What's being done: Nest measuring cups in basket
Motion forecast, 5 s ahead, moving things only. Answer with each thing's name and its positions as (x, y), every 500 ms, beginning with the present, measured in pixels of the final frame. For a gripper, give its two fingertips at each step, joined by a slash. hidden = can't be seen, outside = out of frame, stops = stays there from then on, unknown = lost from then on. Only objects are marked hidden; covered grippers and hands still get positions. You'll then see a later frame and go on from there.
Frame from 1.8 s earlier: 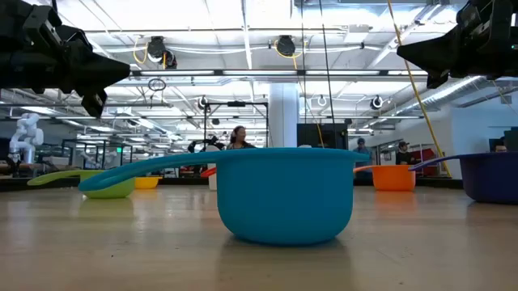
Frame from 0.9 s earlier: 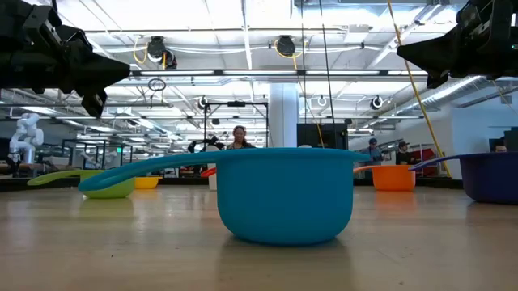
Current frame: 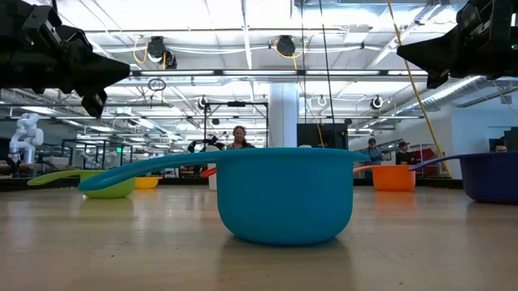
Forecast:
robot's left gripper: (131, 73)/(129, 69) (131, 73)/(129, 69) (131, 73)/(129, 69) (131, 73)/(129, 69) (131, 73)/(129, 69) (131, 73)/(129, 69) (131, 73)/(129, 69) (131, 73)/(129, 69) (131, 73)/(129, 69) (133, 61)/(132, 57) (145, 30)/(145, 27)

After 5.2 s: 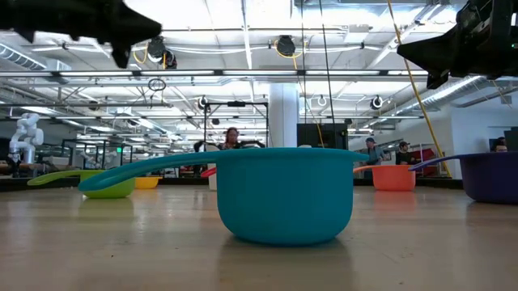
orange measuring cup: (391, 177) (391, 177) (391, 177) (391, 177) (391, 177) (391, 177) (391, 177) (397, 174) (399, 138) (414, 96) (461, 110)
robot's left gripper: (167, 34)/(166, 30) (214, 36)/(214, 30) (225, 42)/(224, 30) (227, 35)/(226, 22) (228, 33)/(226, 20) (228, 33)/(226, 20) (227, 35)/(226, 22) (226, 37)/(225, 25) (226, 38)/(225, 26) (226, 40)/(224, 27) (224, 45)/(222, 33)
robot's right gripper: (402, 57)/(402, 57) (402, 57)/(402, 57) (397, 50)/(397, 50) (382, 34)/(382, 34) (401, 86)/(401, 86) (410, 137)/(404, 134) (404, 158)/(401, 155) (403, 169)/(403, 168) (400, 136)/(400, 136) (415, 76)/(415, 76) (489, 97)/(489, 97)

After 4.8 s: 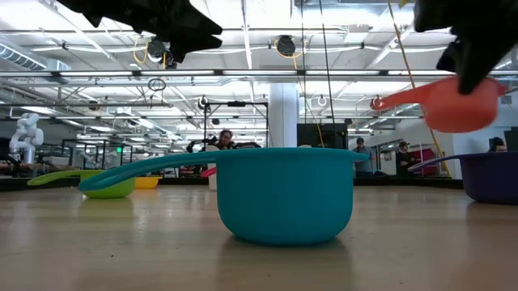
orange measuring cup: (452, 103) (473, 120) (493, 136) (502, 163) (503, 169) (503, 169) (464, 169) (422, 169) (407, 168) stops
purple measuring cup: (495, 176) (496, 176) (498, 176) (502, 176) (503, 176) (503, 176) (465, 176) (423, 176) (408, 176) stops
robot's left gripper: (224, 44)/(222, 32) (224, 45)/(222, 33) (224, 40)/(221, 27) (224, 39)/(221, 26) (224, 36)/(221, 23) (224, 36)/(221, 23) (224, 36)/(221, 23) (222, 40)/(219, 27) (220, 77)/(218, 70) (224, 105)/(218, 101) (235, 144)/(226, 147)
robot's right gripper: (462, 91)/(462, 91) (506, 116)/(506, 116) outside outside/(516, 128) (512, 130)/(498, 132) (506, 156)/(497, 155) (450, 171)/(445, 170) (396, 159)/(394, 160) (398, 86)/(395, 89) (401, 23)/(397, 28) (402, 23)/(398, 28)

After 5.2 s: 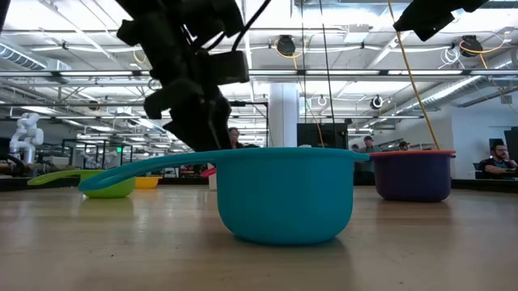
orange measuring cup: (407, 168) (407, 168) (407, 168) (407, 168) (407, 168) (425, 167) (438, 167) stops
purple measuring cup: (408, 176) (408, 176) (408, 176) (408, 176) (408, 176) (426, 176) (438, 176) stops
red measuring cup: (256, 176) (256, 176) (259, 176) (329, 107) (386, 70) (419, 111) (433, 127) stops
robot's left gripper: (234, 161)/(223, 168) (228, 178)/(221, 182) (228, 179)/(222, 182) (283, 92)/(279, 91) (334, 79)/(333, 77) (363, 111)/(364, 110) (365, 116)/(366, 116) (360, 106)/(361, 106) (337, 88)/(337, 89) (264, 32)/(264, 31) (233, 17)/(233, 16)
robot's right gripper: (402, 23)/(398, 28) (402, 23)/(398, 28) (403, 23)/(399, 28) (404, 13)/(399, 18) outside outside outside outside outside (410, 32)/(407, 38) (407, 32)/(404, 38)

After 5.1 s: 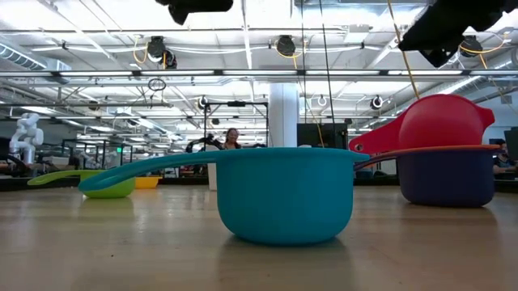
red measuring cup: (435, 129) (435, 129) (435, 129) (435, 129) (434, 128) (430, 126) (426, 124) (430, 130) (437, 139) (442, 147) (445, 156)
robot's left gripper: (233, 9)/(233, 7) (233, 14)/(233, 11) outside outside outside outside outside outside outside outside outside
robot's right gripper: (407, 40)/(404, 45) (415, 63)/(412, 68) (424, 57)/(420, 62) (416, 47)/(413, 52) (429, 85)/(425, 89) (450, 91)/(444, 98) (445, 110)/(442, 113) (437, 100)/(437, 101) (448, 127)/(448, 127) (459, 133)/(456, 134) (442, 98)/(434, 105)

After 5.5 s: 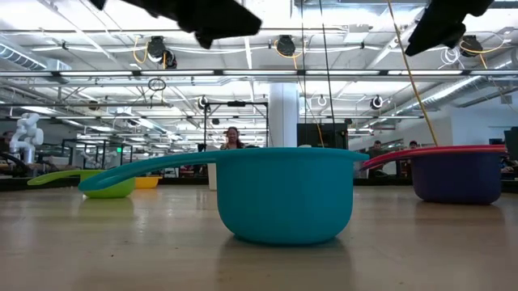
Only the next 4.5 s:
orange measuring cup: (449, 168) (449, 168) (449, 168) (449, 168) (449, 168) (450, 168) (450, 168) (450, 168) (450, 168) (465, 165)
purple measuring cup: (450, 176) (450, 176) (450, 176) (450, 176) (450, 176) (451, 176) (451, 176) (451, 176) (451, 176) (466, 175)
red measuring cup: (449, 164) (449, 164) (449, 164) (449, 164) (449, 164) (450, 163) (450, 163) (450, 163) (450, 163) (465, 161)
robot's left gripper: (263, 29)/(262, 24) (339, 71)/(346, 66) (371, 102)/(382, 108) (368, 128)/(380, 144) (365, 142)/(382, 162) (361, 142)/(378, 162) (372, 139)/(379, 153) (383, 119)/(386, 128) (400, 132)/(400, 144) (396, 168)/(393, 182)
robot's right gripper: (412, 42)/(410, 51) (414, 34)/(411, 44) (400, 45)/(401, 52) (384, 128)/(386, 129) (394, 150)/(395, 150) (394, 153)/(394, 154) (394, 84)/(394, 89) (389, 51)/(388, 57) stops

